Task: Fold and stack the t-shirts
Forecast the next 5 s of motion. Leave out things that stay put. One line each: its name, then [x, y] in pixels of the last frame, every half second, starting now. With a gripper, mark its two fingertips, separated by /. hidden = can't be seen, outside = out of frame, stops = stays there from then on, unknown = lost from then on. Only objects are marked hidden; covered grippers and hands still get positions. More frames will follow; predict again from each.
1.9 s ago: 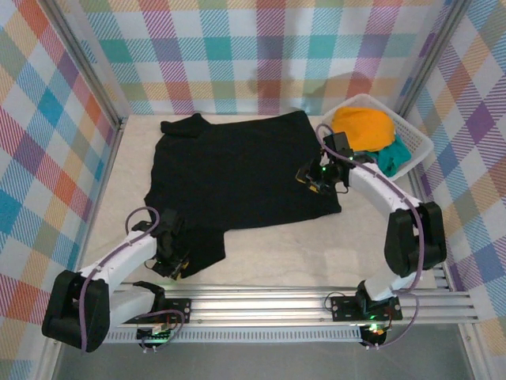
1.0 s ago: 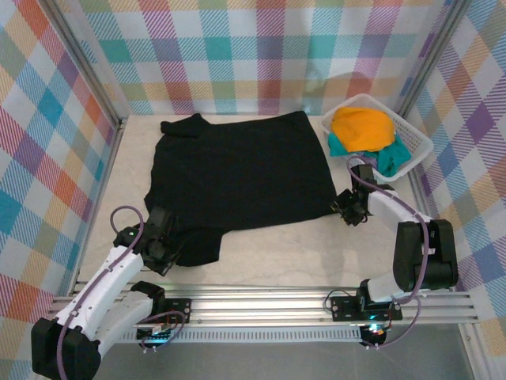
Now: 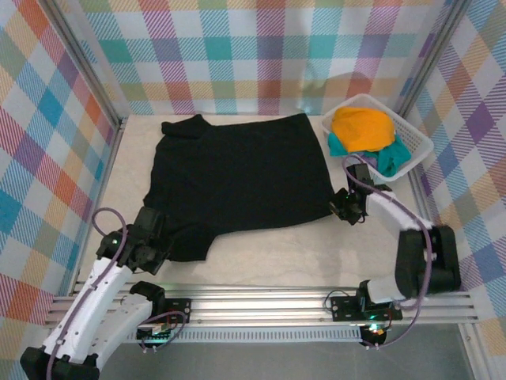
black t-shirt: [233, 183] [237, 197] [237, 196] [237, 191] [236, 188] stops
robot's left gripper: [163, 254]/[163, 254] [157, 250]/[157, 249] [160, 227]/[160, 227] [157, 205]/[157, 205] [159, 191]/[159, 191] [164, 186]/[167, 183] [170, 214]/[180, 200] [184, 223]/[190, 212] [188, 216]/[188, 216] [201, 188]/[201, 188] [214, 184]/[214, 184]
robot's right gripper: [335, 211]/[335, 211] [339, 235]/[339, 235] [336, 217]/[336, 218] [331, 198]/[331, 198] [327, 194]/[327, 194] [324, 190]/[326, 192] [308, 181]/[319, 187] [269, 191]/[279, 196] stops

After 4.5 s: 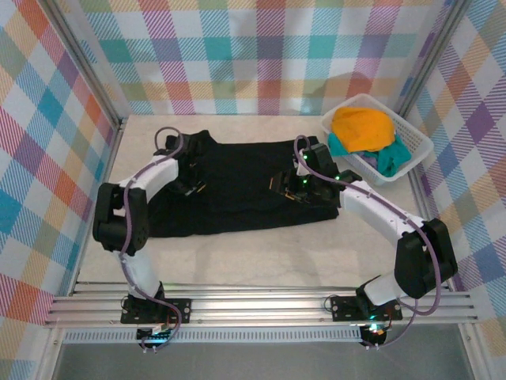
black t-shirt: [236, 187] [237, 187] [237, 187] [237, 187] [239, 188] [240, 189] [240, 189] [243, 189] [244, 189] [241, 199] [242, 201]
robot's left gripper: [201, 187]/[201, 187] [214, 184]/[214, 184] [179, 194]/[196, 186] [161, 222]/[167, 215] [151, 227]/[156, 219] [165, 211]/[171, 201] [167, 218]/[172, 210] [157, 217]/[162, 210] [170, 222]/[175, 215] [161, 244]/[166, 236] [164, 199]/[169, 191]
robot's right gripper: [272, 187]/[282, 192] [272, 188]/[282, 194] [298, 201]/[305, 206] [310, 205]/[314, 207] [325, 205]/[330, 209] [325, 192]/[330, 197] [325, 194]/[328, 198] [329, 193]/[336, 199] [310, 216]/[317, 220] [309, 235]/[316, 240] [305, 196]/[314, 201]

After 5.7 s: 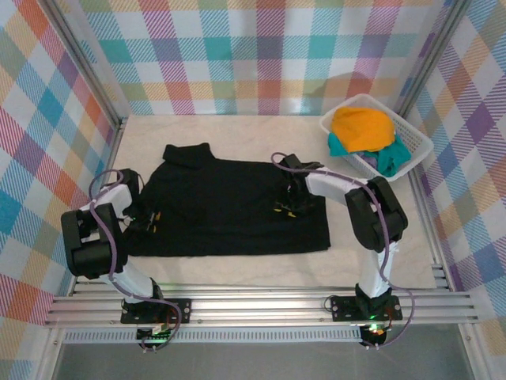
black t-shirt: [224, 207] [224, 207] [224, 207] [224, 207] [224, 207] [222, 209] [222, 217] [225, 224] stops
robot's left gripper: [153, 230]/[157, 221] [147, 159]/[155, 145] [162, 156]/[172, 145] [169, 150]/[169, 150] [169, 143]/[169, 143] [164, 143]/[164, 143] [143, 184]/[143, 184] [139, 221]/[140, 219] [136, 239]/[143, 223] [157, 209]/[164, 200] [179, 213]/[187, 208]
robot's right gripper: [280, 210]/[288, 213] [288, 170]/[299, 175] [306, 161]/[316, 167] [309, 159]/[319, 164] [315, 164]/[315, 164] [317, 163]/[317, 163] [322, 197]/[322, 197] [322, 207]/[326, 210] [319, 205]/[322, 206] [305, 202]/[308, 203] [308, 208]/[312, 209]

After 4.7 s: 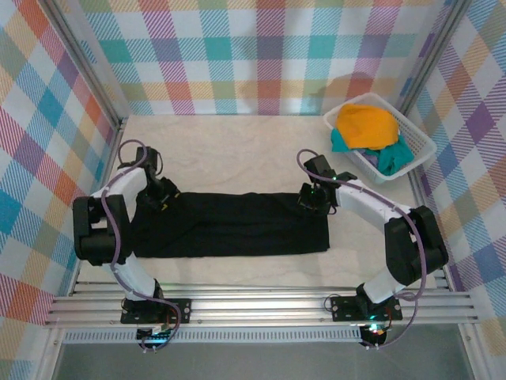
robot's left gripper: [166, 205]/[175, 197] [181, 220]/[187, 216] [191, 229]/[193, 228] [197, 241]/[204, 235] [148, 239]/[156, 228] [154, 267]/[161, 252] [153, 254]/[153, 254] [141, 238]/[142, 238] [128, 247]/[140, 227] [130, 203]/[139, 190] [144, 193]/[144, 192]
robot's right gripper: [303, 203]/[307, 205] [316, 210]/[320, 211] [319, 210]/[323, 211] [323, 212]/[326, 214] [324, 209]/[328, 212] [312, 214]/[317, 216] [311, 212]/[316, 215] [311, 213]/[315, 215] [311, 212]/[315, 214] [313, 207]/[318, 210] [313, 207]/[318, 210]

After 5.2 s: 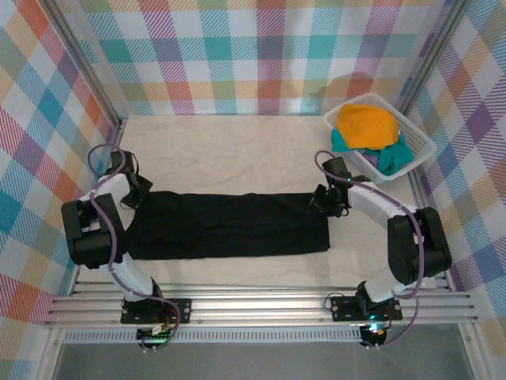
black t-shirt: [224, 225] [223, 226] [223, 226] [223, 227] [223, 227] [223, 225] [225, 222] [225, 222] [224, 221] [248, 192] [244, 186]
robot's left gripper: [143, 197]/[143, 197] [130, 212]/[130, 212] [127, 208]/[133, 199] [157, 210]/[163, 204] [159, 213]/[163, 208] [159, 218]/[162, 215] [160, 214]/[162, 210] [161, 208]/[167, 199] [171, 236]/[175, 230] [199, 160]/[202, 156] [210, 134]/[216, 127]
robot's right gripper: [315, 205]/[320, 208] [318, 201]/[322, 203] [313, 189]/[318, 191] [312, 192]/[316, 194] [313, 193]/[313, 193] [321, 189]/[321, 189] [327, 183]/[327, 183] [326, 180]/[336, 185] [305, 198]/[311, 200] [312, 214]/[318, 218] [282, 228]/[289, 232]

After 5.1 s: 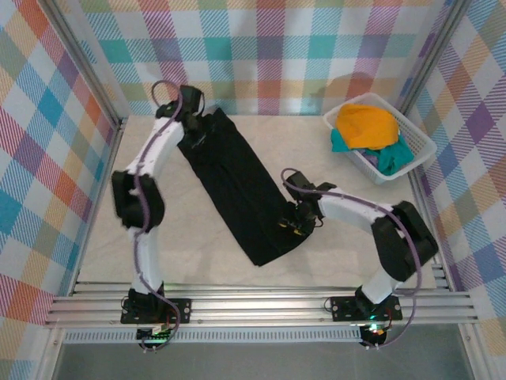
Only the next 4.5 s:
black t-shirt: [241, 186] [241, 186] [241, 186] [246, 189] [252, 192] [257, 192] [261, 192] stops
robot's left gripper: [203, 141]/[209, 134] [234, 259]/[243, 252] [227, 230]/[235, 221] [196, 169]/[199, 163] [232, 160]/[236, 156] [237, 156]/[240, 152] [229, 186]/[239, 180] [233, 267]/[247, 264] [239, 267]/[250, 265] [240, 261]/[240, 261]
robot's right gripper: [285, 224]/[294, 229] [303, 211]/[314, 215] [293, 207]/[303, 209] [260, 188]/[269, 190] [267, 207]/[277, 210] [279, 202]/[289, 206] [291, 207]/[303, 212] [300, 253]/[313, 257] [297, 254]/[308, 258] [294, 258]/[294, 258]

